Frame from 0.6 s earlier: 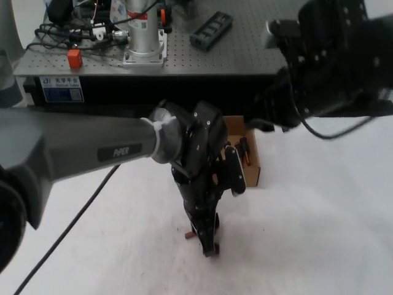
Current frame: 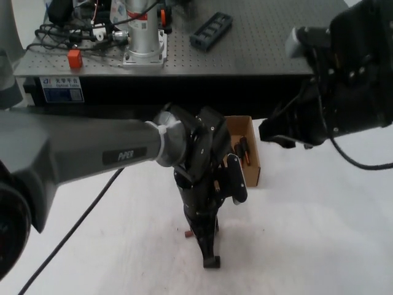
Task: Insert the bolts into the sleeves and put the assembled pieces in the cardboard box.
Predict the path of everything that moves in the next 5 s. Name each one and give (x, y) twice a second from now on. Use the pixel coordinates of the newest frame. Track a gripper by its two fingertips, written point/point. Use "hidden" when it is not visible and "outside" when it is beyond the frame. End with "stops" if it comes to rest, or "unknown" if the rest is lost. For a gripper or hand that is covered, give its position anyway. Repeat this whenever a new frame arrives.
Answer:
copper-colored bolt: (203, 232) (169, 196) (138, 162) (121, 149) (115, 154) (139, 152) (195, 157) (222, 163) (225, 158) (227, 141) (230, 125)
black sleeve: (212, 262) (212, 262) (212, 262) (212, 262) hidden (228, 272) (223, 265) (222, 236) (226, 198) (228, 163) (229, 127)
left gripper: (209, 258)/(202, 227) (182, 206)/(175, 188) (154, 164)/(148, 153) (130, 161)/(128, 142) (124, 165)/(123, 146) (147, 152)/(145, 140) (202, 150)/(200, 141) (230, 155)/(228, 146) (224, 167)/(220, 155) (206, 194)/(200, 174) (188, 221)/(180, 193)
right gripper: (261, 135)/(262, 126) (259, 195)/(252, 183) (244, 256)/(234, 236) (208, 293)/(206, 256) (207, 294)/(205, 256) (220, 289)/(216, 265) (221, 277)/(219, 264) (217, 248)/(219, 236) (219, 209)/(221, 197) (219, 172)/(223, 162) (219, 135)/(225, 127)

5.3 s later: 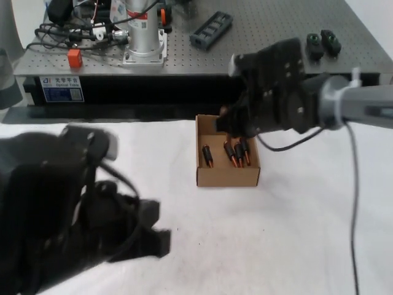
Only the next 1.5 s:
copper-colored bolt: (227, 127) (220, 154) (219, 159) (219, 159)
black sleeve: (226, 122) (220, 152) (219, 158) (219, 158)
left gripper: (169, 243)/(158, 210) (122, 278)/(113, 269) (98, 293)/(90, 292) outside
right gripper: (217, 127)/(223, 120) (219, 144)/(216, 134) (279, 162)/(269, 144) (311, 251)/(312, 239)

